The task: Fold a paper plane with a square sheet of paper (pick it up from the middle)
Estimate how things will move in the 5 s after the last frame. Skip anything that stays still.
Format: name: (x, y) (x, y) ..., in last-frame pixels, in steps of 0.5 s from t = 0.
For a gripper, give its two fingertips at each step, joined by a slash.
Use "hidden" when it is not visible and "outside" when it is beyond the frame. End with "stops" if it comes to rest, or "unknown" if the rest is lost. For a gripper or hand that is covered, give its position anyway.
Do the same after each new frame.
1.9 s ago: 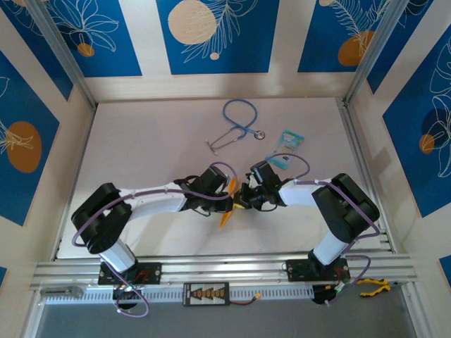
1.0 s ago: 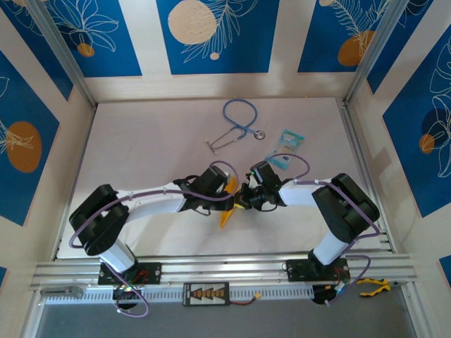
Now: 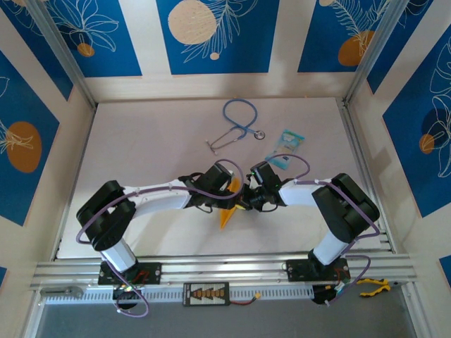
orange paper plane: (229, 201) (229, 201) (229, 201) (229, 201) (229, 201) (228, 201) (228, 201) (228, 201) (229, 200) (228, 198) (220, 190)
robot's left gripper: (225, 200)/(232, 202) (223, 205)/(229, 206) (222, 208)/(230, 209) (222, 208)/(230, 209) (225, 209)/(231, 210) (223, 213)/(229, 213) (224, 210)/(229, 211) (226, 207)/(229, 208) (224, 208)/(228, 209) (226, 208)/(226, 208) (215, 196)/(215, 197)
robot's right gripper: (235, 203)/(235, 203) (235, 203)/(235, 203) (235, 203)/(235, 203) (234, 203)/(235, 203) (234, 202)/(234, 202) (233, 202)/(234, 202) (233, 201)/(233, 201) (233, 201)/(233, 201) (234, 202)/(234, 202) (234, 200)/(235, 201) (244, 194)/(248, 197)

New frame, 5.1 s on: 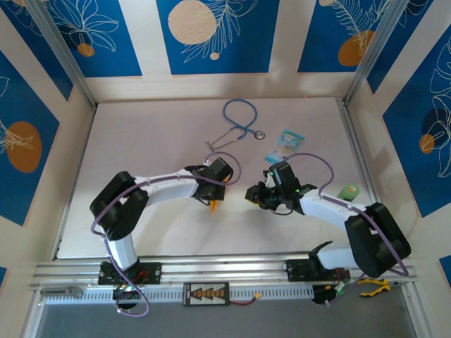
orange paper plane: (218, 188) (218, 187) (217, 187) (217, 186) (215, 184) (214, 183) (214, 183) (214, 183) (212, 184) (209, 185) (207, 186)
robot's left gripper: (214, 194)/(214, 194) (211, 193)/(212, 193) (209, 192)/(214, 193) (208, 192)/(216, 192) (206, 191)/(216, 191) (204, 185)/(215, 185) (194, 170)/(206, 169) (197, 176)/(206, 175) (201, 181)/(203, 181) (198, 180)/(199, 180) (195, 182)/(196, 181)

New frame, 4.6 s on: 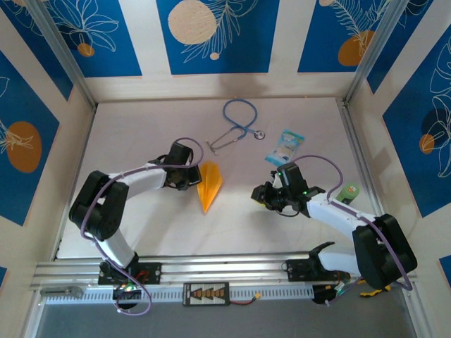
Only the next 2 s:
robot's left gripper: (198, 180)/(198, 180) (194, 181)/(196, 181) (186, 184)/(195, 180) (138, 162)/(165, 157) (133, 166)/(158, 168)
robot's right gripper: (253, 196)/(257, 199) (253, 196)/(258, 199) (256, 194)/(261, 197) (281, 159)/(304, 161) (283, 162)/(304, 161)

